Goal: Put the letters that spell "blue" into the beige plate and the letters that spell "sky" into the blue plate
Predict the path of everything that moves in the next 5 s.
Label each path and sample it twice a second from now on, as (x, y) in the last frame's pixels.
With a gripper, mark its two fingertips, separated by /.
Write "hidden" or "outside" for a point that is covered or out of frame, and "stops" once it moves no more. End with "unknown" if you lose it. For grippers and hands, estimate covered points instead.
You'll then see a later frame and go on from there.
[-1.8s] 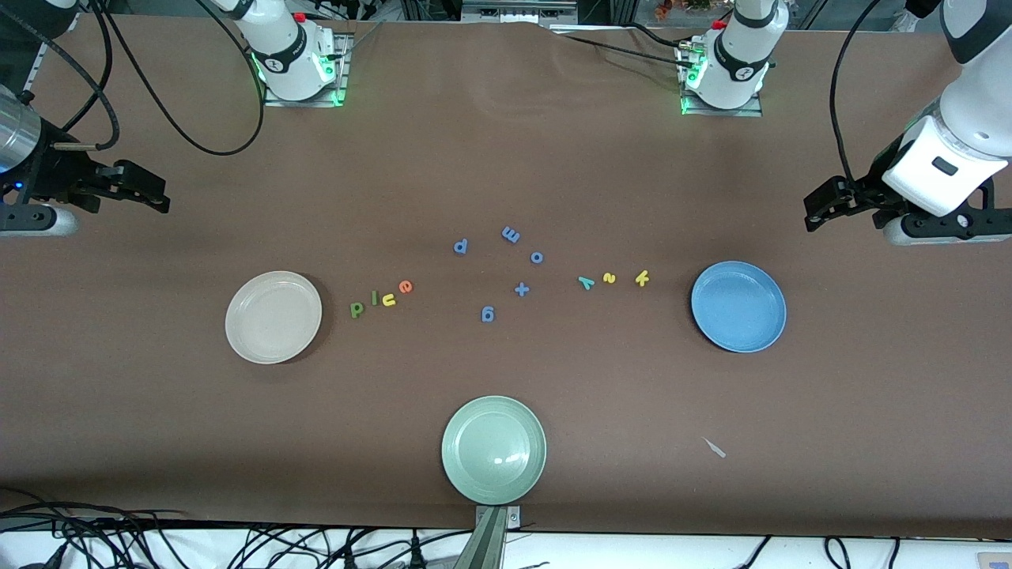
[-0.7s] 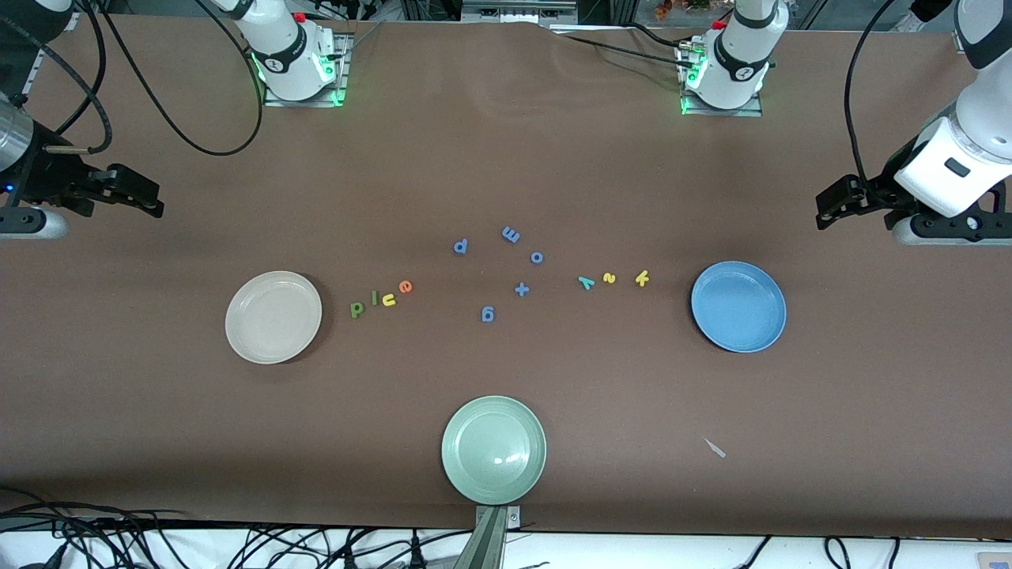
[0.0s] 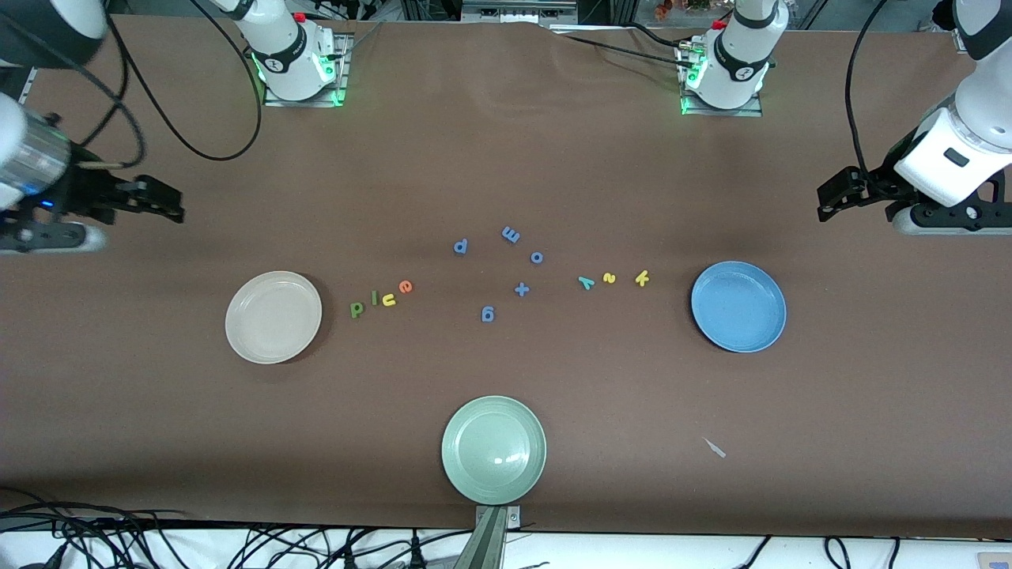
robot's left gripper: (822, 215)/(885, 215) (804, 214)/(866, 216) (700, 246)/(752, 256) (623, 271)/(665, 286) (611, 267)/(646, 288) (621, 269)/(649, 293) (631, 278)/(642, 287) (633, 279)/(641, 286) (633, 279)/(641, 286) (646, 281)/(654, 288) (724, 304)/(733, 312)
robot's right gripper: (118, 220)/(181, 218) (240, 275)/(294, 271) (299, 307)/(346, 307) (322, 329)/(365, 329) (332, 324)/(372, 326) (334, 319)/(374, 321) (335, 313)/(374, 316) (339, 310)/(371, 313) (350, 313)/(361, 314) (310, 322)/(323, 321) (254, 317)/(267, 315)

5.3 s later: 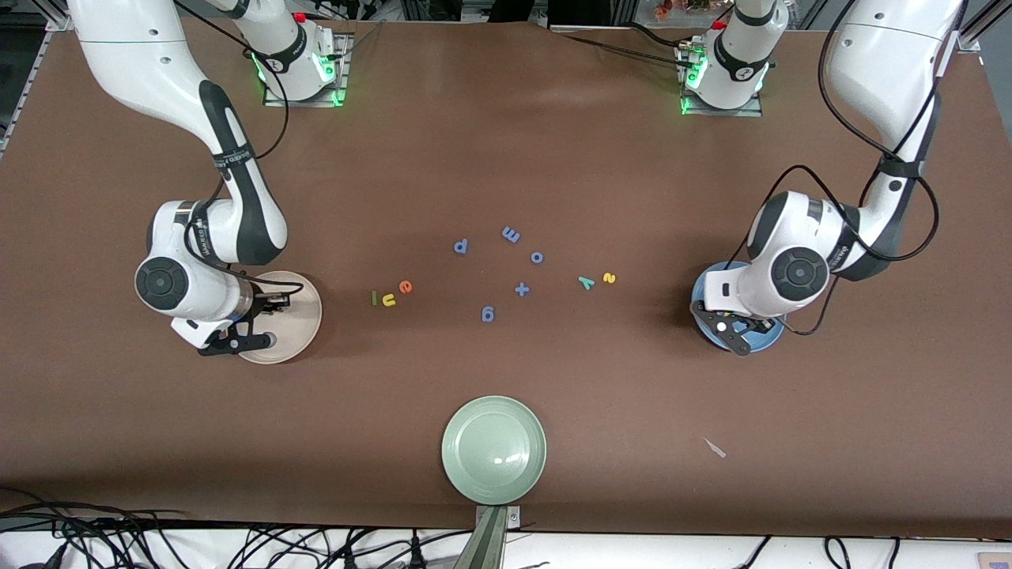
yellow letter s: (609, 278) (609, 278) hidden hidden hidden hidden hidden hidden (721, 303) stops
robot's left gripper: (719, 301)/(735, 317) (646, 281)/(680, 309) (597, 277)/(637, 290) (594, 271)/(632, 281) (602, 277)/(621, 281) (618, 285)/(629, 288) (690, 294)/(702, 299) (711, 292)/(739, 305) (626, 275)/(669, 287) (578, 276)/(619, 271) (573, 289)/(608, 269)
robot's right gripper: (266, 311)/(280, 309) (261, 313)/(294, 310) (340, 299)/(376, 301) (350, 295)/(384, 297) (351, 295)/(384, 297) (350, 297)/(381, 298) (347, 298)/(378, 298) (344, 291)/(376, 291) (342, 281)/(373, 282) (345, 287)/(377, 287) (349, 295)/(380, 295)

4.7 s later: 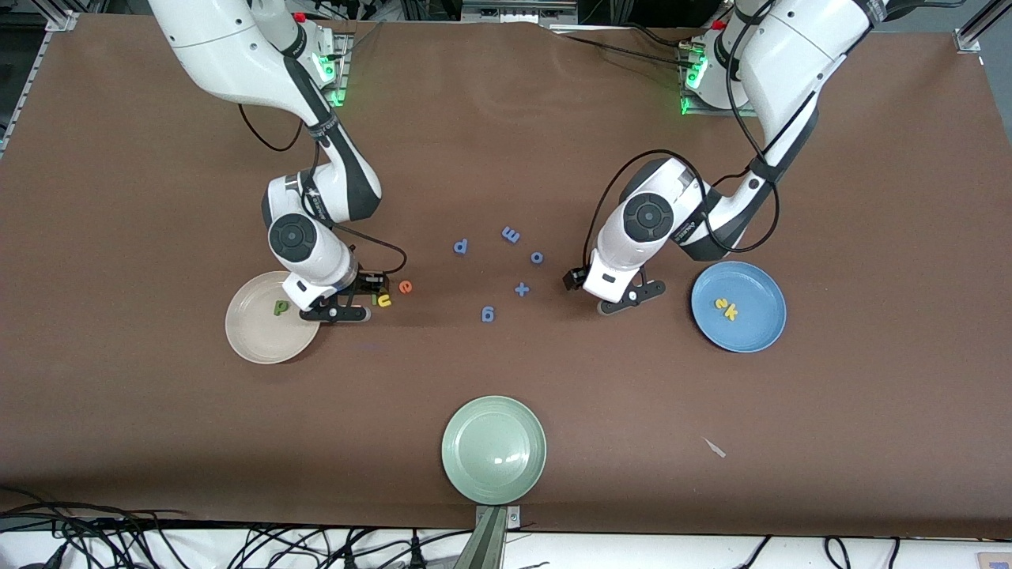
green letter l: (375, 297) (375, 297) hidden hidden hidden hidden hidden hidden hidden (302, 318) (302, 318)
robot's left gripper: (575, 283)/(613, 270) (577, 293)/(607, 271) (575, 291)/(596, 275) (580, 288)/(589, 281) (611, 293)/(621, 287) (692, 299)/(704, 295) (732, 297)/(746, 295) (707, 302)/(751, 296) (752, 260)/(810, 261) (814, 222)/(873, 234) (805, 220)/(863, 232)
robot's right gripper: (348, 292)/(379, 292) (349, 294)/(380, 295) (357, 297)/(374, 297) (362, 298)/(366, 298) (337, 306)/(341, 306) (284, 316)/(288, 316) (291, 316)/(304, 314) (328, 307)/(362, 307) (363, 295)/(396, 297) (366, 301)/(398, 304) (373, 301)/(400, 302)

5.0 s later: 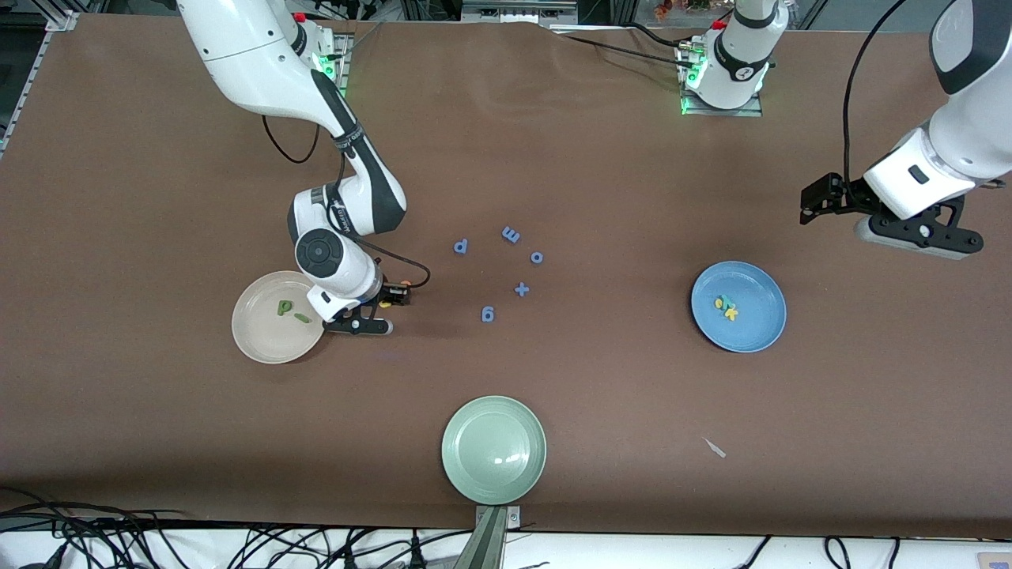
yellow letter u: (384, 300) (386, 302) hidden (297, 305) hidden hidden (299, 305) (299, 305) (299, 305) (299, 305) hidden
robot's left gripper: (805, 218)/(864, 230) (812, 208)/(872, 220) (824, 211)/(888, 224) (823, 212)/(886, 224) (827, 210)/(890, 221) stops
robot's right gripper: (373, 301)/(400, 302) (379, 303)/(391, 303) (342, 309)/(355, 309) (284, 311)/(297, 308) (283, 306)/(314, 300) (348, 291)/(379, 291) (384, 287)/(415, 288) (390, 287)/(419, 289) (396, 288)/(416, 289) (372, 294)/(385, 294) (288, 312)/(301, 309)

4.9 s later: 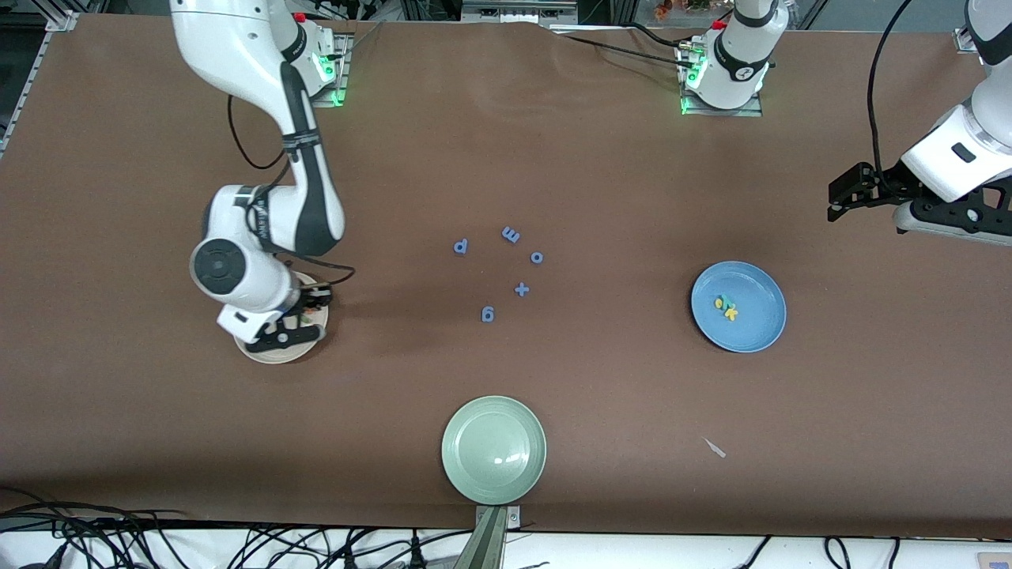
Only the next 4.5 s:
orange letter e: hidden (277, 318) hidden hidden (263, 302) stops
robot's left gripper: (832, 216)/(895, 227) (830, 216)/(894, 227) (814, 213)/(878, 227) stops
robot's right gripper: (305, 309)/(318, 307) (260, 315)/(278, 311) (267, 320)/(304, 315) (236, 319)/(289, 313) (195, 290)/(255, 280) (134, 234)/(197, 221) (123, 211)/(187, 199) (117, 184)/(181, 173) (116, 186)/(181, 175) (98, 187)/(162, 177)

